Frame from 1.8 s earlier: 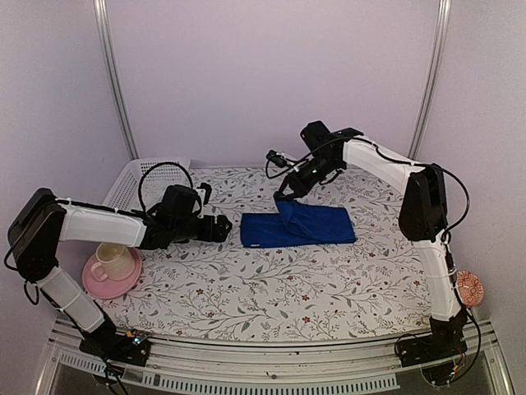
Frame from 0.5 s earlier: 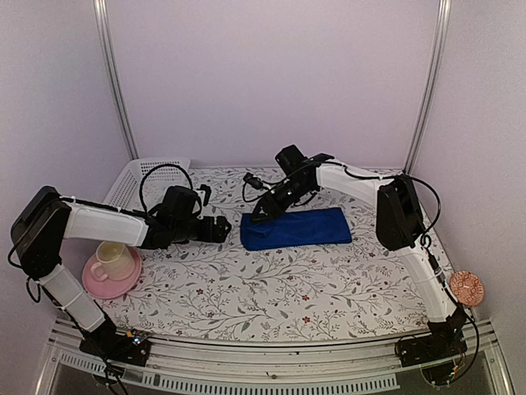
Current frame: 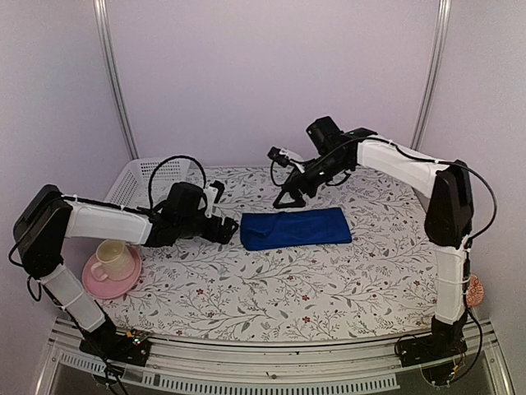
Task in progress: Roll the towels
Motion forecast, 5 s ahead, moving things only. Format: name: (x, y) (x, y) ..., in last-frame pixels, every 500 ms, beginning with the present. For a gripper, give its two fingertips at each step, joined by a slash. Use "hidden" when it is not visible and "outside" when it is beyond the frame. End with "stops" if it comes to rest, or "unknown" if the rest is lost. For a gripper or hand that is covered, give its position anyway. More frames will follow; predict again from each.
robot's left gripper: (212, 217)/(238, 227) (253, 208)/(269, 223) (260, 233)/(269, 243) (261, 235)/(265, 239) (259, 230)/(259, 230) (246, 212)/(253, 218) (258, 218)/(267, 228) (260, 227)/(269, 238) (261, 229)/(268, 237) (264, 234)/(266, 236) (259, 217)/(259, 217)
robot's right gripper: (276, 206)/(285, 191) (340, 208)/(353, 197) (338, 209)/(352, 198) (338, 210)/(350, 199) (337, 212)/(350, 201) stops

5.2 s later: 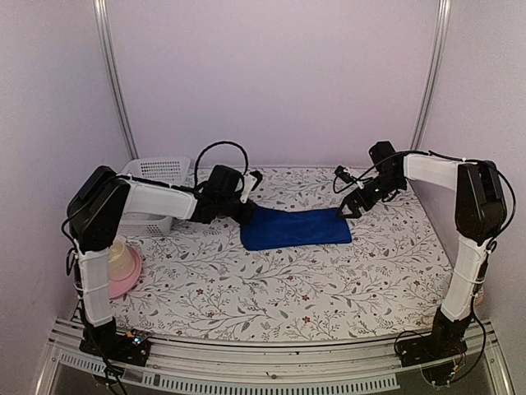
robot's left gripper: (252, 207)/(252, 207) (248, 210)/(248, 210) (244, 209)/(244, 209) (240, 211)/(243, 212) (223, 193)/(243, 200) (256, 204)/(259, 205) (255, 225)/(255, 225) (247, 233)/(247, 233) (235, 233)/(241, 234) (254, 206)/(254, 206) (250, 220)/(250, 220)
robot's right gripper: (337, 216)/(350, 205) (337, 217)/(350, 206) (337, 218)/(350, 207) (336, 216)/(350, 206) (326, 201)/(337, 194) (318, 205)/(328, 203) (318, 212)/(328, 214) (320, 210)/(331, 213) (321, 210)/(331, 213) (316, 204)/(322, 201) (289, 203)/(295, 199)

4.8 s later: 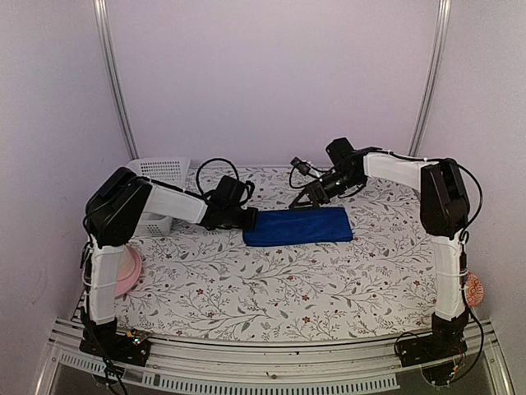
blue towel: (298, 226) (296, 225) (294, 225) (289, 225) (289, 225) (289, 225) (288, 225) (282, 221) (274, 218) (274, 218) (281, 218)
robot's left gripper: (253, 220)/(253, 220) (248, 219)/(252, 219) (242, 219)/(253, 220) (224, 210)/(250, 212) (246, 226)/(257, 228) (247, 232)/(255, 232) (246, 231)/(256, 232) (234, 212)/(251, 213) (212, 190)/(238, 190) (221, 217)/(249, 219) (221, 224)/(249, 226)
robot's right gripper: (292, 208)/(297, 204) (292, 215)/(303, 214) (302, 207)/(313, 208) (314, 195)/(323, 189) (323, 236)/(330, 230) (332, 239)/(341, 236) (336, 236)/(343, 233) (338, 219)/(349, 208) (324, 200)/(342, 183) (300, 208)/(318, 190) (300, 213)/(318, 196)

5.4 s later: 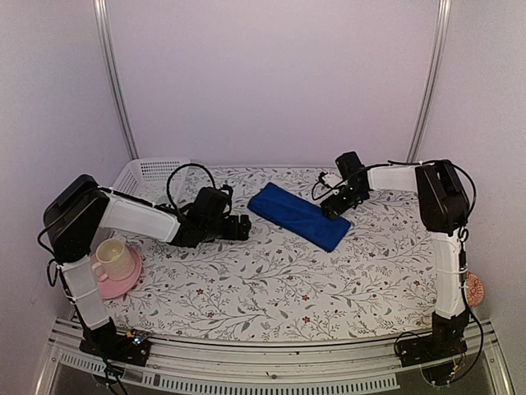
blue towel: (299, 216) (309, 233) (311, 237) (312, 235) (316, 225) stops
robot's left gripper: (222, 224)/(250, 226) (223, 226)/(250, 228) (227, 229)/(255, 232) (237, 229)/(263, 236) (259, 227)/(279, 250) (286, 237)/(288, 268) (298, 258)/(295, 277) (302, 256)/(300, 268) (304, 261)/(304, 261) (300, 263)/(300, 263) (295, 250)/(295, 250)
robot's right gripper: (326, 216)/(346, 201) (331, 247)/(348, 227) (317, 191)/(337, 172) (317, 202)/(336, 184) (325, 193)/(343, 176) (348, 185)/(365, 158) (348, 222)/(360, 194) (347, 231)/(357, 203) (349, 241)/(357, 212) (349, 269)/(347, 233) (337, 275)/(334, 241)

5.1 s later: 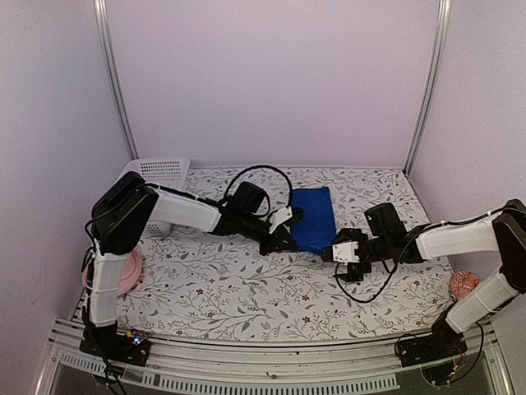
blue towel: (313, 221) (313, 221) (314, 223) (316, 228) (317, 232) stops
robot's left gripper: (296, 247)/(296, 247) (296, 250)/(296, 250) (294, 246)/(295, 253) (293, 250)/(293, 265) (297, 255)/(295, 272) (300, 256)/(299, 272) (306, 262)/(304, 277) (305, 264)/(305, 265) (304, 261)/(304, 261) stops
robot's right gripper: (334, 275)/(332, 242) (328, 263)/(330, 242) (328, 262)/(328, 259) (335, 265)/(335, 262) (337, 267)/(337, 264) (337, 268)/(337, 265) (337, 267)/(337, 265) (337, 269)/(337, 265) (339, 269)/(339, 264) (342, 266)/(342, 259) (342, 257)/(342, 254)

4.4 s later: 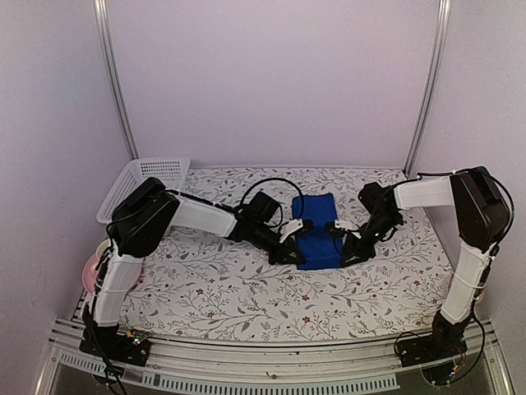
robot's left gripper: (304, 261)/(304, 261) (304, 261)/(304, 261) (304, 257)/(304, 257) (301, 253)/(303, 260) (289, 238)/(293, 255) (309, 257)/(308, 279) (305, 249)/(305, 267) (306, 261)/(306, 263) (305, 265)/(305, 265) (304, 258)/(304, 258) (304, 260)/(304, 261)
robot's right gripper: (342, 265)/(342, 259) (342, 258)/(342, 254) (342, 254)/(342, 254) (342, 253)/(342, 253) (342, 254)/(342, 253) (341, 254)/(341, 253) (341, 254)/(341, 253) (341, 254)/(341, 253) (346, 252)/(348, 237) (353, 242)/(359, 210) (339, 265)/(338, 232)

